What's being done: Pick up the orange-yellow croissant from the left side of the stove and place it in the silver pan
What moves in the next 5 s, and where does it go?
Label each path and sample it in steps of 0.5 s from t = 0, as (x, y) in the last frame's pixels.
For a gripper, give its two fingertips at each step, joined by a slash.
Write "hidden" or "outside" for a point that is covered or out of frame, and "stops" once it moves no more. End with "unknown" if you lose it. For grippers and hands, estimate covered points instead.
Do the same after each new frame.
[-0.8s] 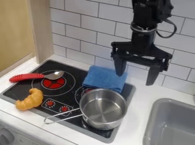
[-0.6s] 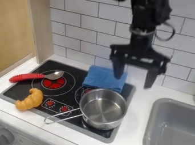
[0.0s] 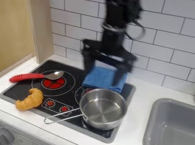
orange-yellow croissant: (30, 100) (30, 100) (30, 100) (30, 99) (30, 99) (31, 92) (31, 90) (48, 93) (75, 96) (98, 100) (102, 103)
black robot gripper: (87, 74)/(114, 86) (46, 79)/(70, 90) (22, 84)/(44, 95) (22, 91)/(42, 101) (23, 98)/(40, 107) (28, 89)/(45, 97) (31, 87)/(46, 94) (47, 89)/(64, 95) (74, 92)/(92, 99) (96, 95)/(116, 103) (99, 98)/(119, 106)

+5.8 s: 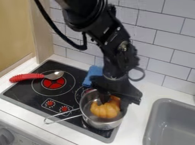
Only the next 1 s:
black robot gripper: (104, 103)/(123, 111) (98, 93)/(123, 102) (95, 79)/(121, 86)

